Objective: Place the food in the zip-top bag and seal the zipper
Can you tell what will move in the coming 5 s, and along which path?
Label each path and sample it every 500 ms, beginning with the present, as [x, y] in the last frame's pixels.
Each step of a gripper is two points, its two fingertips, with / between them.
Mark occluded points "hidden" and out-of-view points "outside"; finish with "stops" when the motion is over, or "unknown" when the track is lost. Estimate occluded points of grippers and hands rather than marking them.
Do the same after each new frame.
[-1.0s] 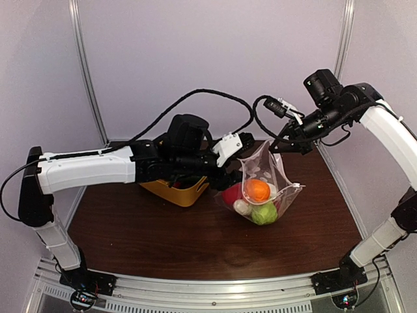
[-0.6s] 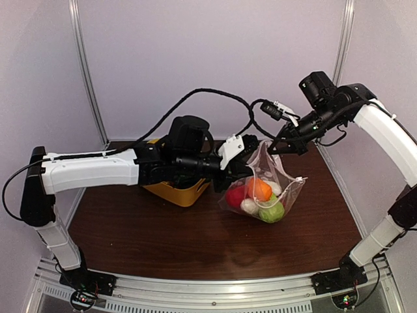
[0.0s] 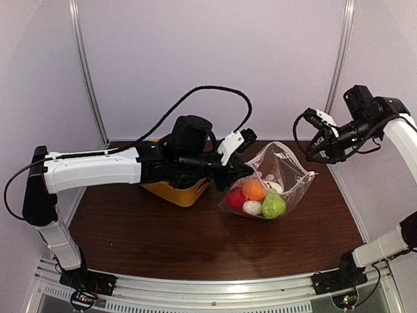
clear zip-top bag: [266, 185] [261, 182] [261, 182] [259, 181] [253, 187] [245, 196] [242, 196] [241, 197] [242, 197] [250, 192] [265, 182]
orange toy fruit: [254, 190] [251, 186] [250, 185] [250, 185] [239, 190] [232, 201] [230, 200] [229, 200] [231, 200] [240, 196] [255, 186]
green toy cabbage: [274, 206] [265, 204] [264, 203] [263, 202] [261, 200] [256, 207] [254, 207] [254, 205] [255, 204] [264, 198] [278, 186]
white toy vegetable: [252, 207] [244, 203] [244, 202] [243, 201] [242, 210] [238, 221] [236, 220] [237, 220] [238, 220] [249, 215] [264, 203]
robot's left gripper: [252, 171]/[252, 171] [241, 164]/[241, 164] [240, 163]/[240, 163] [238, 162]/[238, 162] [218, 161]/[219, 163] [229, 132]/[240, 154] [273, 138]/[281, 152] [281, 146]/[285, 153] [282, 150]/[283, 152] [269, 148]/[270, 150] [248, 153]/[250, 155]
robot's right gripper: [307, 159]/[307, 150] [318, 187]/[318, 177] [306, 186]/[306, 179] [299, 181]/[299, 181] [303, 161]/[303, 161] [290, 164]/[290, 164] [285, 163]/[285, 163] [283, 160]/[283, 160] [283, 159]/[283, 159] [291, 152]/[291, 152] [305, 142]/[305, 142]

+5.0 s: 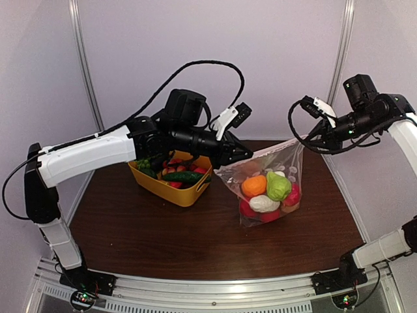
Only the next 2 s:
clear zip-top bag: [265, 182] [269, 181] [275, 165] [268, 160] [265, 192]
orange toy fruit: [255, 186] [258, 184] [264, 168] [257, 160] [249, 199]
green toy cabbage: [278, 186] [281, 185] [285, 166] [276, 163] [269, 198]
white toy vegetable: [264, 203] [268, 201] [275, 183] [264, 170] [271, 187]
robot's left gripper: [249, 153]/[251, 155] [236, 158]/[237, 160] [243, 144]/[244, 146] [243, 156]/[248, 162] [189, 127]/[210, 141]
robot's right gripper: [305, 142]/[305, 142] [309, 140]/[309, 140] [304, 127]/[304, 127] [314, 159]/[315, 151] [311, 143]/[328, 127]

